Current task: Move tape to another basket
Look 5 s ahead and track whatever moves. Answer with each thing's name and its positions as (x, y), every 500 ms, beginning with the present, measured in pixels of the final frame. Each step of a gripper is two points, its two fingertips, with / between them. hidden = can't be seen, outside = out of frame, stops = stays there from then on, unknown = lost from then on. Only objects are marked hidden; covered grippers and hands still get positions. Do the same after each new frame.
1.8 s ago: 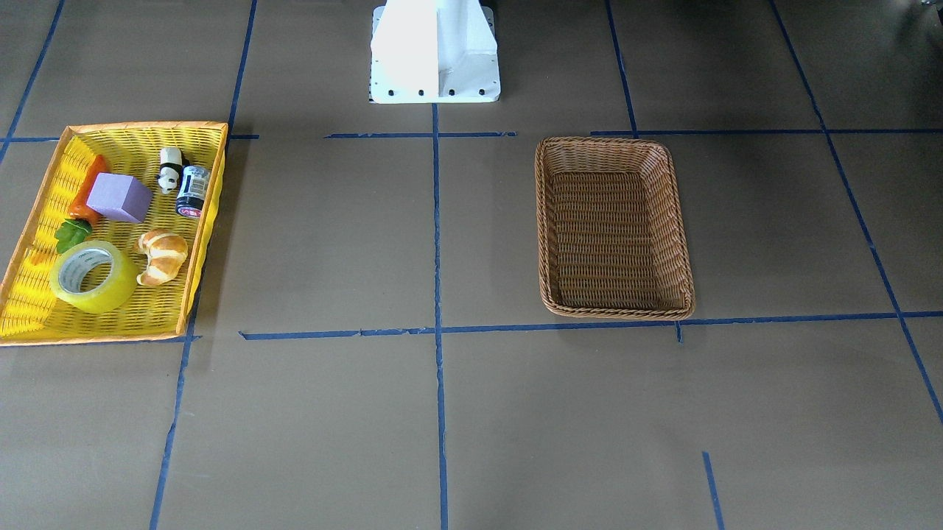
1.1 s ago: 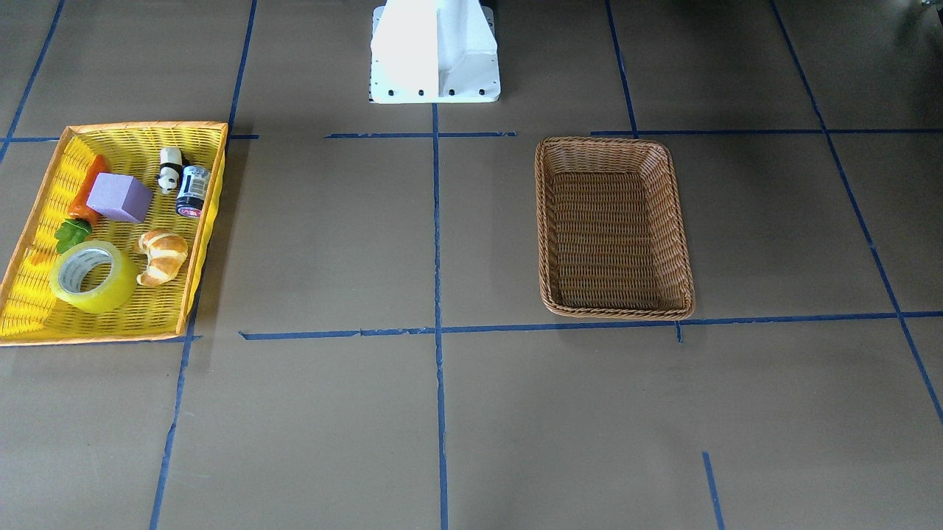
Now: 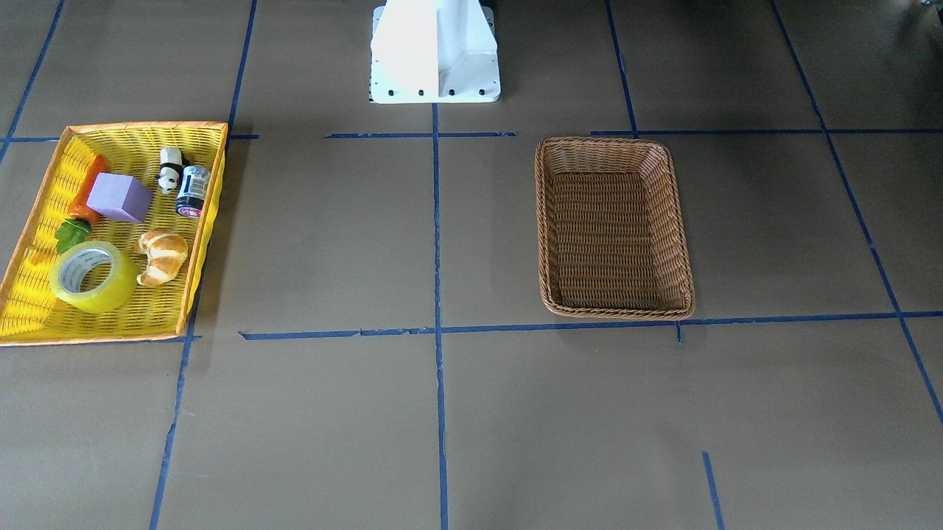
robot's right gripper: outside outside outside (62, 273)/(1, 285) (83, 277)/(29, 288) (94, 277)/(43, 287) (94, 277)/(45, 286) (87, 279)/(53, 285) (65, 281)/(53, 283) (41, 274)/(29, 277) (73, 276)/(61, 278)

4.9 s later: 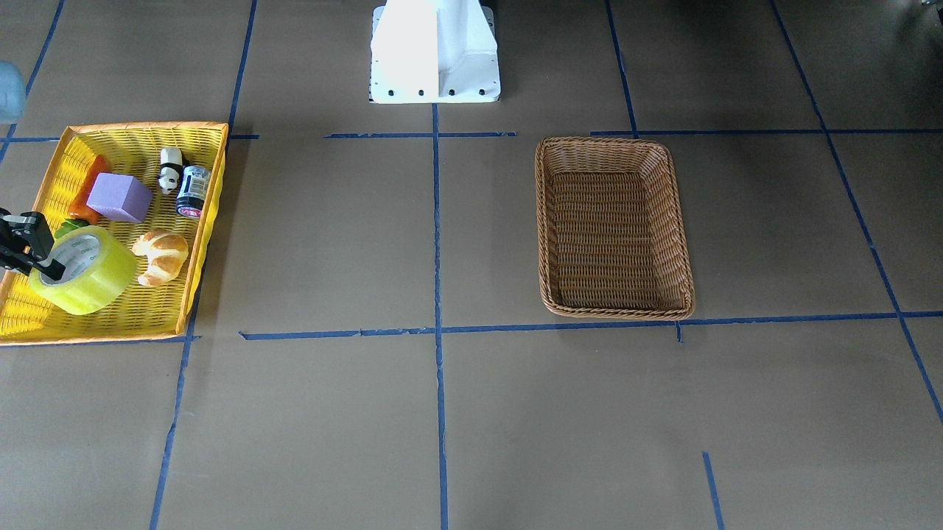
yellow tape roll: (84, 269) (172, 236) (260, 203) (349, 170) (375, 149) (393, 129) (407, 103) (413, 64) (421, 41) (431, 27) (438, 20)
robot's left gripper: outside outside outside/(921, 181) (880, 197)/(847, 181) (848, 204)/(819, 180) (783, 195)/(767, 166) (723, 169)/(729, 136) (618, 125)/(629, 85) (557, 76)/(572, 36) (530, 55)/(544, 12) (506, 43)/(514, 4)
robot's right gripper: (65, 275)/(53, 278) (165, 261)/(157, 264) (263, 221)/(258, 225) (347, 183)/(344, 189) (390, 162)/(388, 167) (398, 153)/(395, 159) (407, 125)/(406, 132) (415, 85)/(415, 93) (426, 42)/(427, 51) (436, 23)/(436, 33) (435, 35)/(434, 44)

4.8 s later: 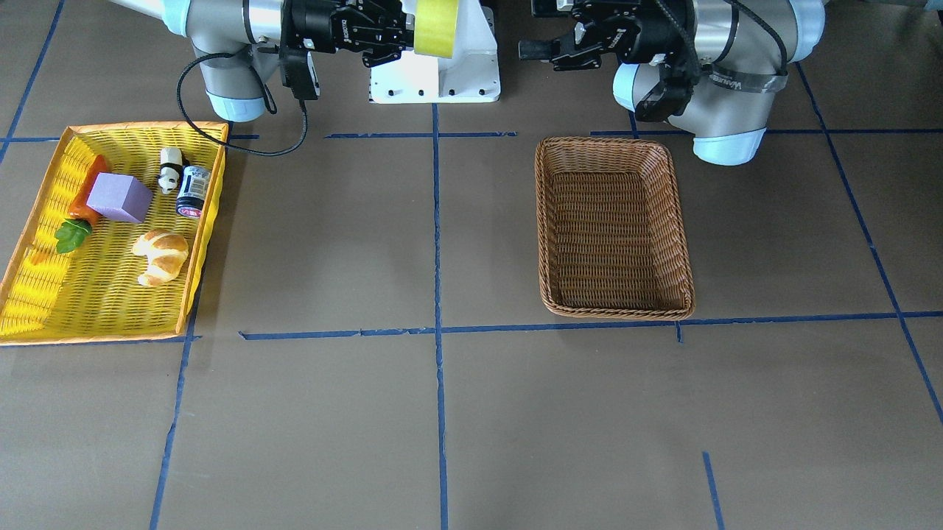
yellow tape roll: (436, 19) (442, 22) (448, 24) (452, 26) (453, 26) (454, 26) (454, 26) (453, 26) (452, 26) (454, 26) (475, 49)
robot's left gripper: (517, 49)/(529, 8) (491, 36)/outside (476, 26)/outside (471, 22)/outside (458, 19)/outside (451, 16)/outside (447, 12)/outside (443, 6)/outside (441, 6)/outside (442, 6)/outside (457, 6)/outside
robot's right gripper: (436, 32)/(435, 41) (434, 36)/(433, 45) (440, 38)/(439, 47) (449, 42)/(447, 51) (449, 42)/(447, 51) (449, 42)/(448, 51) (449, 41)/(448, 51) (449, 41)/(447, 50) (446, 27)/(439, 66) (442, 23)/(434, 70) (433, 30)/(426, 78)

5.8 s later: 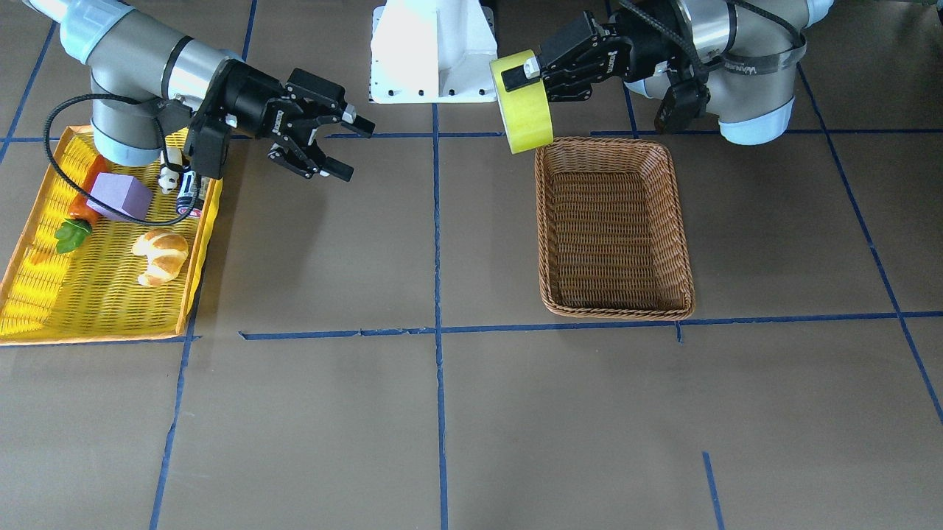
yellow tape roll: (522, 102) (553, 138) (593, 165) (635, 190) (643, 204) (630, 210) (617, 217) stops
robot's left gripper: (505, 93)/(504, 85) (528, 133)/(521, 127) (584, 177)/(574, 175) (634, 193)/(622, 193) (608, 206)/(597, 206) (592, 209)/(582, 209) (592, 213)/(582, 213) (627, 221)/(590, 223) (727, 224)/(667, 223) (875, 216)/(810, 209) outside/(936, 199)
robot's right gripper: (373, 135)/(353, 175) (299, 244)/(257, 266) (202, 305)/(138, 315) (98, 306)/(21, 321) (21, 298)/outside (6, 291)/outside (6, 290)/outside (5, 289)/outside outside outside outside

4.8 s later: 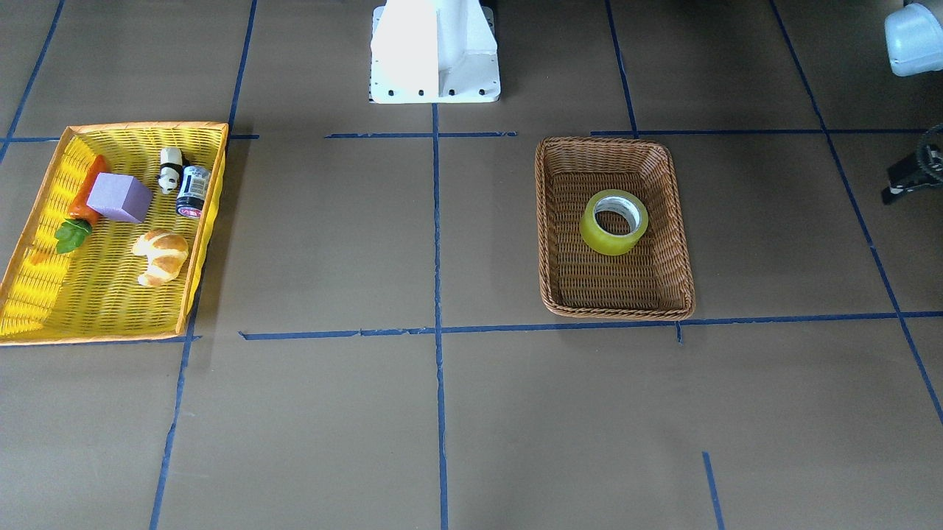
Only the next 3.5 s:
robot's left gripper: outside/(885, 198) outside outside stops

